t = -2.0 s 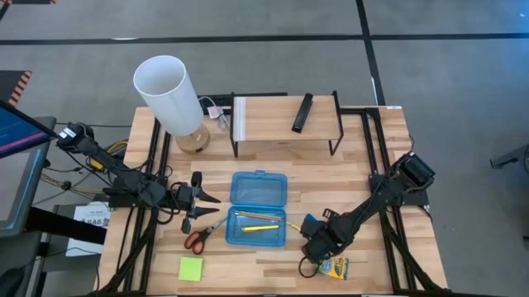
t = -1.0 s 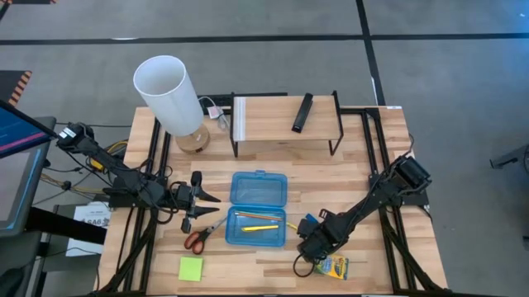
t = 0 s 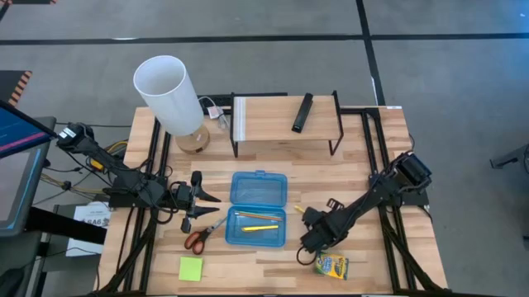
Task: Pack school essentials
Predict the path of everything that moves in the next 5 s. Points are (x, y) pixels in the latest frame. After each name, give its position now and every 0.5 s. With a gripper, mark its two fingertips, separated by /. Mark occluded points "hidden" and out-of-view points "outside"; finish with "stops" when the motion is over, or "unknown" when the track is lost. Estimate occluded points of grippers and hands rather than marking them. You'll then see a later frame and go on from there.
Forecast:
yellow pen: (311, 216) (291, 217) (272, 219) (256, 219) stops
robot's right gripper: (320, 223)/(322, 220) (297, 221)/(299, 218) (268, 224)/(268, 221) (269, 228)/(270, 222) (275, 225)/(278, 214) (295, 216)/(299, 207) (302, 214)/(307, 206) (303, 215)/(307, 208) stops

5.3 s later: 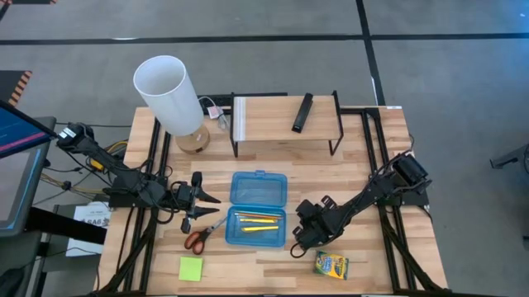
robot's right gripper: (305, 218)/(310, 212) (307, 216)/(311, 211) (313, 217)/(317, 210) (312, 220)/(316, 212) (311, 220)/(315, 211) (309, 221)/(314, 210) (308, 217)/(313, 205) (312, 214)/(317, 203) (310, 215)/(315, 204) (311, 213)/(315, 204) (312, 210)/(313, 207)

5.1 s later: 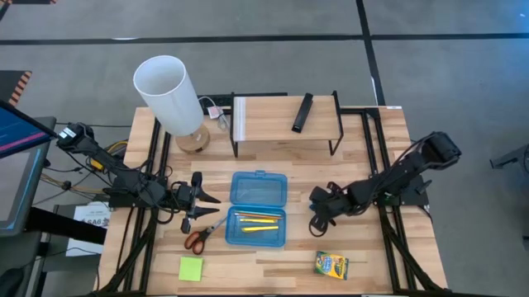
blue eraser: (314, 210) (301, 210) (283, 216) (265, 228) (260, 230) stops
robot's left gripper: (221, 203)/(219, 209) (220, 203)/(219, 209) (220, 203)/(219, 209) (220, 204)/(219, 210) (220, 209)/(218, 215) (214, 217)/(213, 222) (207, 221)/(207, 223) (205, 222)/(205, 224) (198, 237)/(199, 239) (193, 240)/(195, 246) (191, 233)/(194, 243)
robot's right gripper: (312, 209)/(313, 207) (302, 208)/(302, 206) (278, 217)/(278, 215) (262, 235)/(262, 230) (257, 229)/(257, 218) (253, 230)/(253, 218) (256, 242)/(255, 230) stops

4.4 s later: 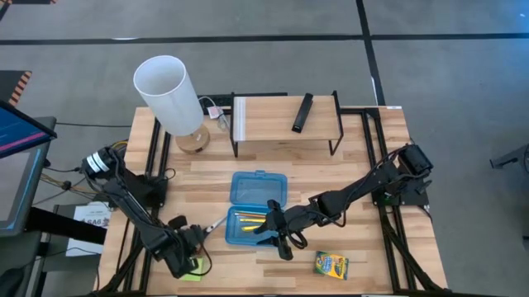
red and black scissors: (202, 235) (199, 229) stops
robot's left gripper: (194, 243)/(196, 248) (191, 234)/(194, 244) (192, 230)/(195, 240) (191, 229)/(196, 241) (189, 229)/(194, 240) (189, 230)/(194, 239) (192, 231)/(194, 236) (191, 233)/(192, 234) (188, 229)/(191, 236) stops

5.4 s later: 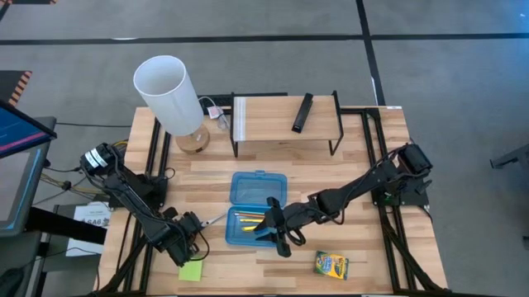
red and black scissors: (198, 228) (193, 218) (191, 216) (189, 211) (213, 225) (243, 224) (246, 227) (248, 229) stops
robot's left gripper: (187, 231)/(188, 232) (182, 222)/(183, 223) (180, 220)/(181, 221) (181, 214)/(182, 215) (212, 225)/(212, 227) (240, 222)/(240, 223) (239, 224)/(239, 227) (238, 222)/(238, 229) (242, 224)/(241, 231) (229, 236)/(228, 241) (225, 234)/(224, 239)
robot's right gripper: (256, 241)/(255, 231) (256, 240)/(254, 230) (256, 239)/(254, 230) (256, 238)/(255, 229) (266, 242)/(265, 231) (271, 242)/(269, 232) (270, 241)/(269, 231) stops

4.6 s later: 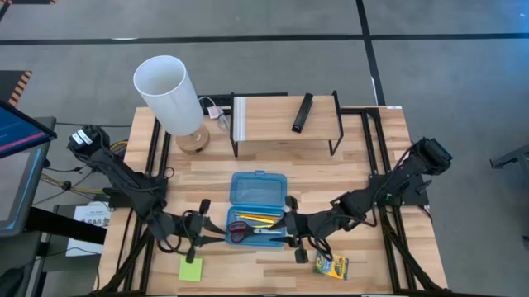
robot's left gripper: (227, 235)/(226, 240) (225, 236)/(223, 240) (219, 247)/(216, 251) (217, 243)/(215, 248) (216, 228)/(214, 232) (212, 220)/(211, 225) (211, 220)/(209, 226) (211, 221)/(208, 227) (212, 235)/(209, 240) (198, 262)/(195, 268) (197, 252)/(194, 266)
robot's right gripper: (269, 239)/(268, 229) (269, 238)/(268, 228) (266, 240)/(265, 229) (258, 228)/(256, 217) (251, 217)/(249, 207) (246, 207)/(245, 197) (250, 221)/(247, 210) (255, 236)/(252, 225) (262, 248)/(257, 237) (266, 256)/(261, 245) (265, 255)/(261, 244)

